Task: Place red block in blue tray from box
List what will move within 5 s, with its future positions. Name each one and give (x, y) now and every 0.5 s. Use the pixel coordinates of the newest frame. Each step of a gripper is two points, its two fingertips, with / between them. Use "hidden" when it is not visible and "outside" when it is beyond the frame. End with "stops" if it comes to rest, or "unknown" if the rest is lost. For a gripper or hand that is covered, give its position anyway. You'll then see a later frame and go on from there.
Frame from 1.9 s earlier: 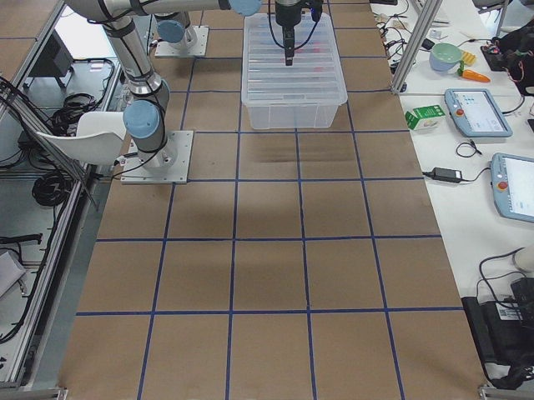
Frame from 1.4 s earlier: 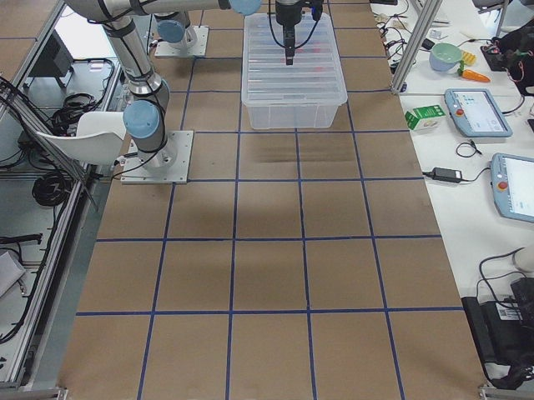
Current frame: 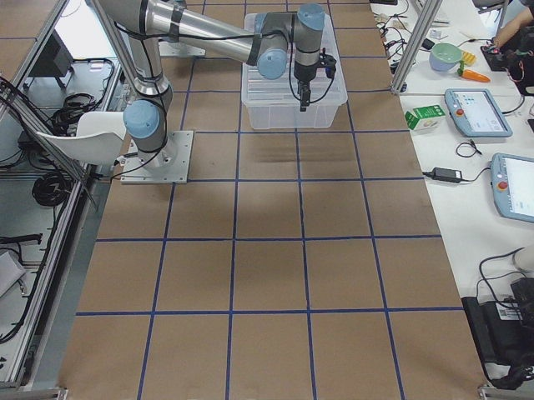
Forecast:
clear plastic box lid: (293, 57) (293, 57) (294, 60) (294, 67) (295, 73) (295, 78) (295, 81) (295, 84) (295, 87) stops
robot's left gripper: outside outside outside outside outside outside outside outside outside/(283, 4) (283, 9)/(284, 17) (283, 21)/(284, 30)
robot's right gripper: (300, 93)/(302, 109) (303, 98)/(306, 114) (304, 103)/(307, 120) (306, 113)/(308, 130) (306, 121)/(309, 139) (307, 126)/(309, 145) (307, 130)/(309, 149) (307, 134)/(309, 154) (307, 138)/(308, 158) (307, 140)/(308, 160) (306, 142)/(307, 162)

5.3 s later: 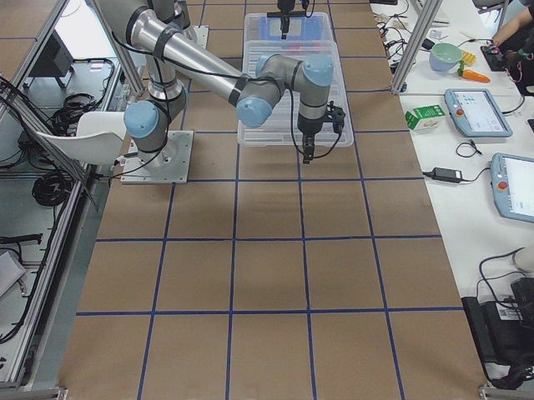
robot's left gripper: (282, 28)/(283, 37) (281, 38)/(282, 46) (282, 44)/(284, 52) (280, 49)/(283, 57) (280, 53)/(283, 61) (282, 56)/(283, 60) (288, 46)/(290, 50) (291, 25)/(292, 29) (293, 1)/(295, 4) outside (292, 3)/(293, 6)
robot's right gripper: (306, 143)/(306, 163) (306, 143)/(307, 163) (311, 130)/(311, 150) (299, 98)/(299, 118) (298, 66)/(296, 84) (294, 46)/(292, 63) (299, 46)/(298, 63) stops

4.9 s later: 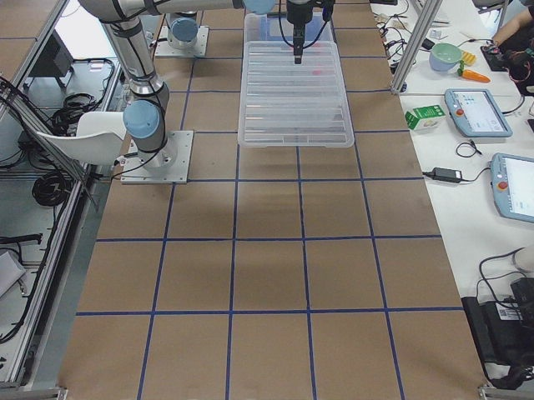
clear plastic box lid: (295, 91) (295, 91) (295, 91) (295, 91) (295, 91) (295, 91) (295, 89) (295, 80) (295, 70) (294, 61) (294, 58)
robot's left gripper: outside (290, 15)/(290, 18) (287, 22)/(287, 25) (286, 24)/(287, 27) (289, 15)/(290, 23) outside outside outside outside stops
robot's right gripper: (300, 46)/(298, 63) (301, 49)/(301, 66) (306, 72)/(307, 91) (302, 111)/(305, 133) (300, 150)/(303, 172) (295, 154)/(297, 176) (294, 150)/(296, 171) (296, 140)/(298, 161) (298, 123)/(300, 143) (298, 112)/(299, 130) (298, 106)/(300, 124)

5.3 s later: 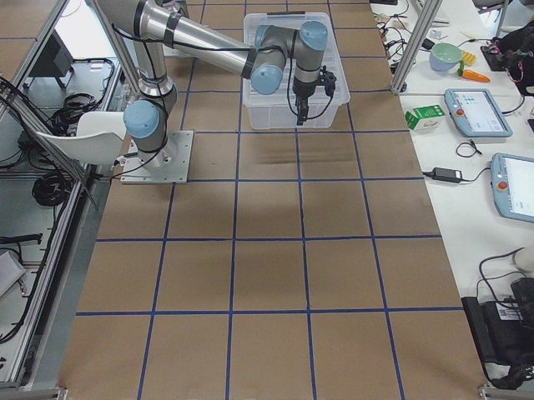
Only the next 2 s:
robot's right gripper: (298, 105)/(300, 123) (307, 94)/(309, 112) (295, 62)/(297, 80) (290, 45)/(290, 62) (294, 40)/(294, 57)

